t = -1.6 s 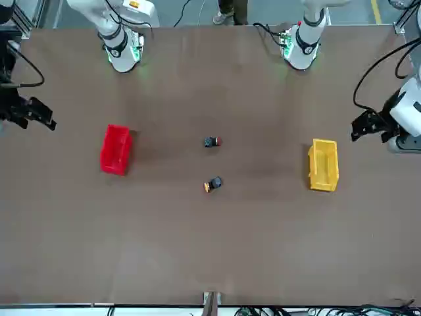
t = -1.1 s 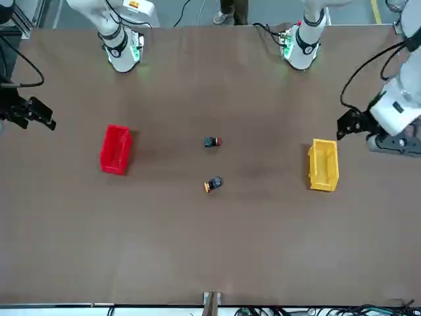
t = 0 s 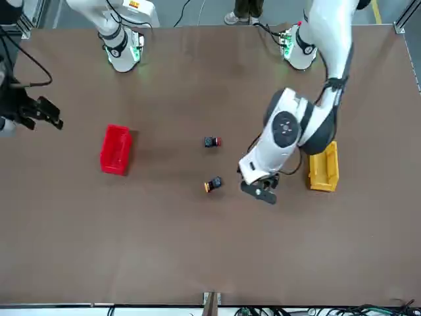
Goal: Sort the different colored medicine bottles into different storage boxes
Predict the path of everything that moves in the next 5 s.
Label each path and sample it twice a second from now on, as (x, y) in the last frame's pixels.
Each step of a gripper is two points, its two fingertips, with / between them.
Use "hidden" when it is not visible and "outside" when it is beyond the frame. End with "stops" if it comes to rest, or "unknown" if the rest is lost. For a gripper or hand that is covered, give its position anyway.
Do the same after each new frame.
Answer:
small black bottle with yellow cap: (213, 184) (213, 184) (213, 184) (213, 184) (212, 187) hidden hidden hidden hidden hidden (320, 163)
left gripper: (60, 128)/(33, 129) (101, 138)/(65, 137) (141, 148)/(97, 144) (140, 149)/(96, 145) (142, 147)/(98, 144) (150, 144)/(110, 140) (166, 144)/(130, 139) (181, 148)/(151, 143) (195, 149)/(169, 142) (207, 148)/(186, 140) (217, 148)/(200, 139)
right gripper: (240, 175)/(271, 186) (223, 178)/(248, 187) (205, 181)/(226, 188) (207, 183)/(224, 188) (209, 184)/(222, 189) (212, 183)/(224, 189) (230, 182)/(242, 187) (272, 179)/(284, 184) (292, 172)/(304, 176) (307, 164)/(318, 168) (321, 158)/(333, 161)

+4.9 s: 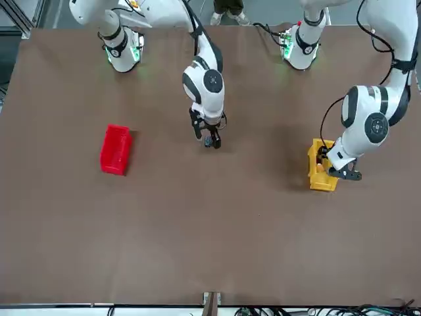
small black bottle with red cap: (212, 142) (212, 142) (212, 142) (211, 142) (171, 132) (135, 124) (124, 125) hidden (111, 154) stops
left gripper: (218, 147)/(200, 138) (216, 149)/(200, 141) (214, 150)/(200, 144) (212, 151)/(199, 147) (174, 143)/(160, 140) (140, 135)/(127, 134) (124, 135)/(113, 136) (117, 139)/(104, 141) (118, 141)/(102, 144) (106, 144)/(87, 146) (84, 147)/(64, 147)
right gripper: (318, 158)/(330, 161) (330, 156)/(348, 160) (341, 154)/(366, 158) (353, 152)/(383, 156) (359, 142)/(391, 144) (357, 138)/(389, 140) (352, 138)/(384, 141) (350, 139)/(381, 142) (348, 140)/(378, 142) stops

